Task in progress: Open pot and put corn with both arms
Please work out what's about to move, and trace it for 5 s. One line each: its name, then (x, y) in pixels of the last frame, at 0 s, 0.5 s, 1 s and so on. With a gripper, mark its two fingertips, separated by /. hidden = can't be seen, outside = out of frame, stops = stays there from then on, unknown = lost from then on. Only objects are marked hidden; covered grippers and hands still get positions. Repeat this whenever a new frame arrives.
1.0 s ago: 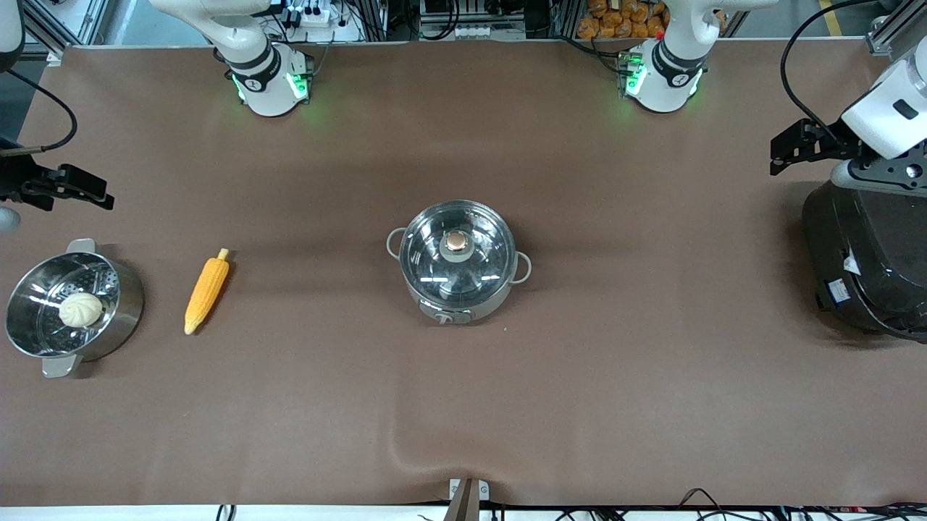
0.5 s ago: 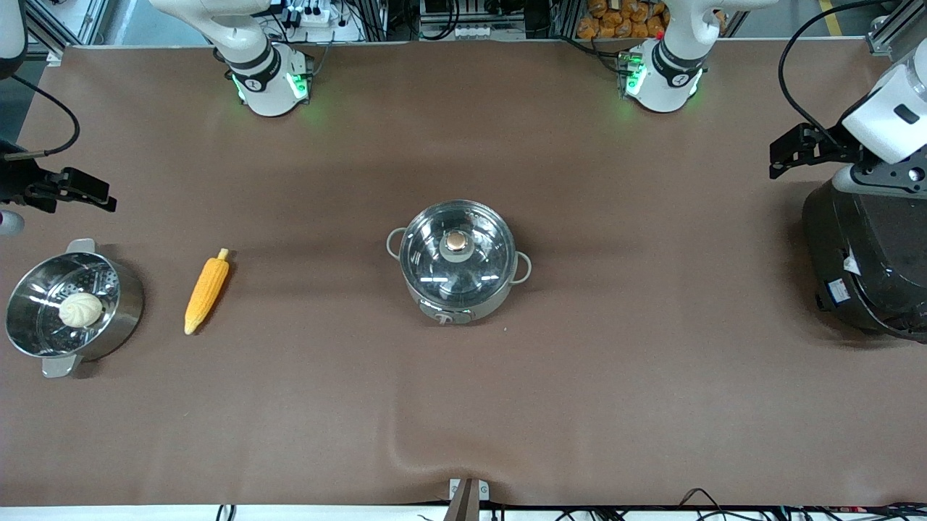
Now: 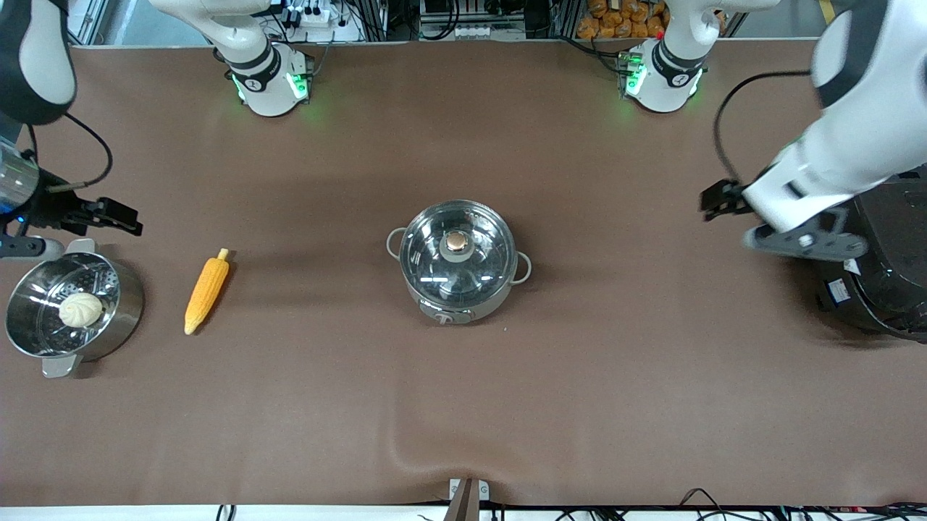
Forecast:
yellow corn cob: (207, 291) (207, 291) (207, 291) (207, 294) (206, 297) (208, 300) (215, 301) (234, 301) (332, 279) (432, 255) (454, 261)
glass pot lid with knob: (458, 252) (458, 252) (458, 252) (458, 252) (458, 252) (464, 254) (483, 262) (525, 275) (598, 301) (630, 314) (632, 326)
robot's left gripper: (712, 215)/(770, 222) (544, 253)/(595, 252) (440, 254)/(486, 254) (434, 251)/(477, 253) (427, 242)/(470, 245) (434, 243)/(470, 245) (445, 241)/(467, 242) (508, 260)/(534, 255) (654, 313)/(677, 302) (638, 316)/(659, 308) (625, 323)/(644, 316)
robot's right gripper: (87, 230)/(137, 230) (158, 247)/(197, 260) (185, 268)/(220, 280) (189, 274)/(222, 287) (202, 281)/(224, 288) (199, 296)/(213, 299) (197, 295)/(211, 296) (227, 292)/(244, 291) (355, 256)/(371, 252) (437, 236)/(452, 235) (434, 249)/(466, 246)

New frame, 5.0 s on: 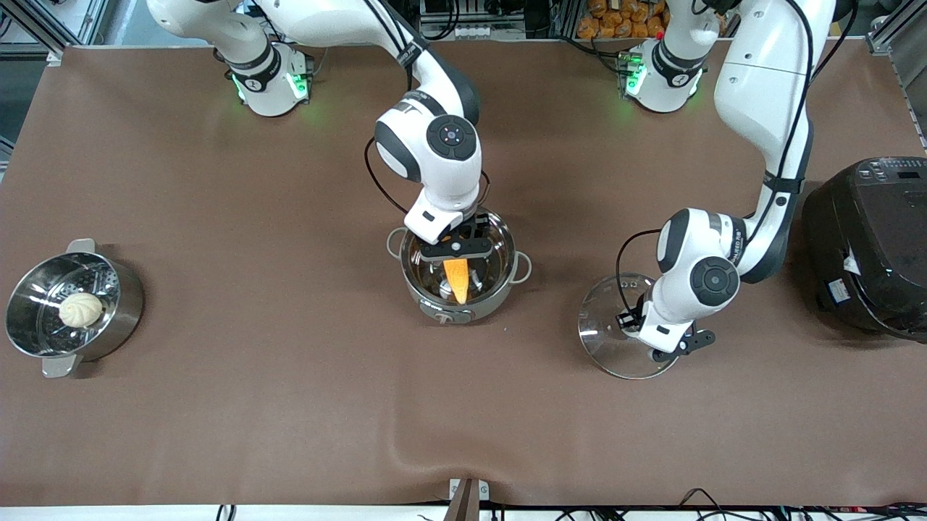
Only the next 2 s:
robot's left gripper: (625, 323)/(644, 316) (626, 327)/(660, 315) (687, 296)/(733, 283) (751, 210)/(810, 207) (770, 166)/(834, 174)
robot's right gripper: (433, 249)/(467, 246) (337, 267)/(384, 270) (175, 286)/(229, 282) (49, 224)/(108, 226) (46, 192)/(101, 194)

